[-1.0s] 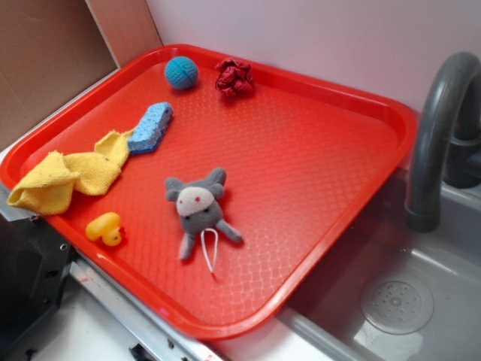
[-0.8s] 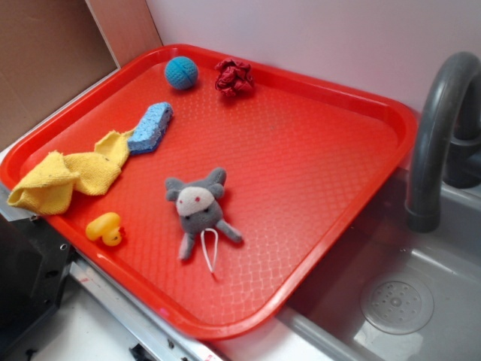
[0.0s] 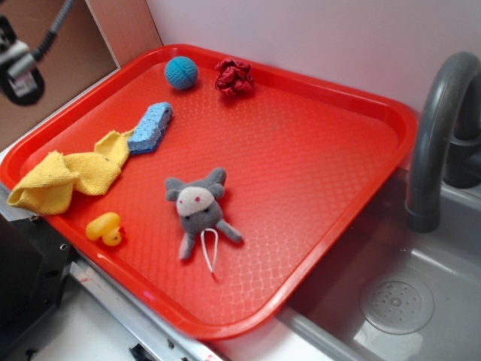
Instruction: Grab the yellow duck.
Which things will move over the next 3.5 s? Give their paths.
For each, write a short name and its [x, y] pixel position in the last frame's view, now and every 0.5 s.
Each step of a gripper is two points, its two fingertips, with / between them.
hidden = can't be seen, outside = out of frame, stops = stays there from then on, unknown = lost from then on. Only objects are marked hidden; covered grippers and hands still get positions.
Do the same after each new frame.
yellow rubber duck: [105, 229] [105, 229] [105, 229] [105, 229] [104, 229] [102, 217] [99, 172] [89, 54]
robot's right gripper: outside/[32, 99] [37, 137]/[66, 159] [69, 167]/[101, 194] [91, 198]/[115, 226] [92, 219]/[114, 249] [97, 228]/[113, 250] [96, 176]/[114, 194] [85, 36]/[108, 44]

